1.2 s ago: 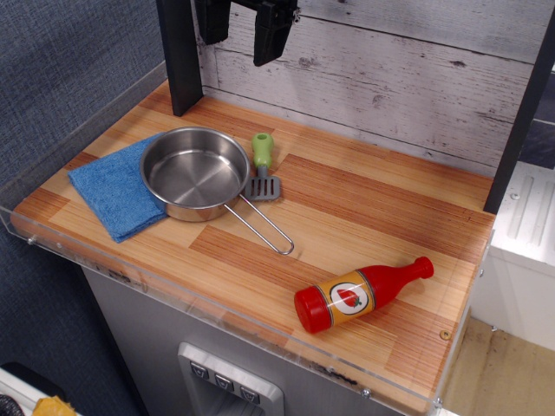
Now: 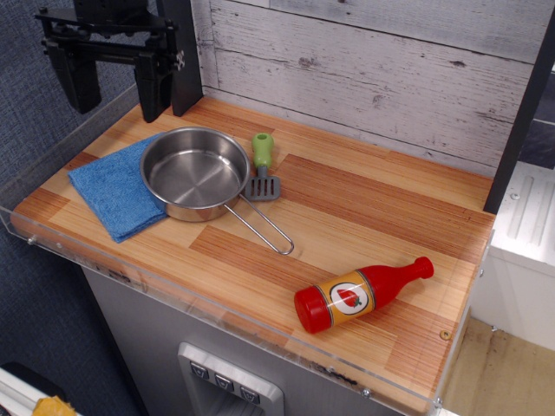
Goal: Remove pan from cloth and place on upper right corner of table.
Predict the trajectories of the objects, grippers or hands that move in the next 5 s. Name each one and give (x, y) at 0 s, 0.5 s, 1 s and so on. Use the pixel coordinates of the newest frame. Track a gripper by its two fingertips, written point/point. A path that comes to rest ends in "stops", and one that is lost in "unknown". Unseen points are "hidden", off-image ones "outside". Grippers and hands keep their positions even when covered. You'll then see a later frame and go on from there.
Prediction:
steel pan with wire handle: (198, 176) (198, 176) (198, 176) (197, 176) (194, 176) (196, 177) (186, 174) (268, 153) (358, 159) (383, 193) (388, 200)
black robot gripper: (86, 111)/(152, 121) (81, 144)/(148, 152) (94, 171)/(160, 179) (100, 189)/(163, 195) (114, 186)/(162, 193) (132, 186)/(150, 189) (125, 175)/(140, 178) (207, 152)/(221, 155) (293, 150)/(308, 153) (318, 186)/(332, 190) (319, 194)/(340, 201)

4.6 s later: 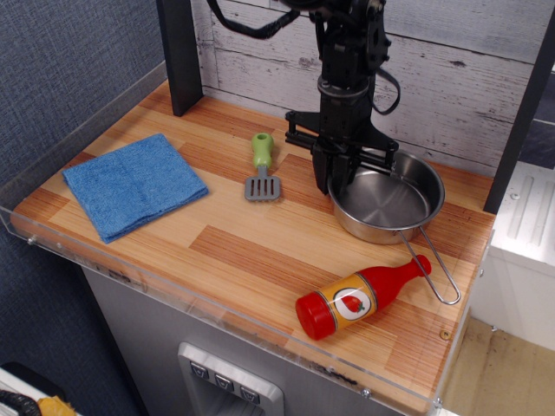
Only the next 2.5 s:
black robot gripper: (323, 193)/(336, 197) (318, 195)/(341, 203) (305, 191)/(356, 210) (298, 140)/(352, 163) (292, 90)/(347, 116) (286, 49)/(343, 78)

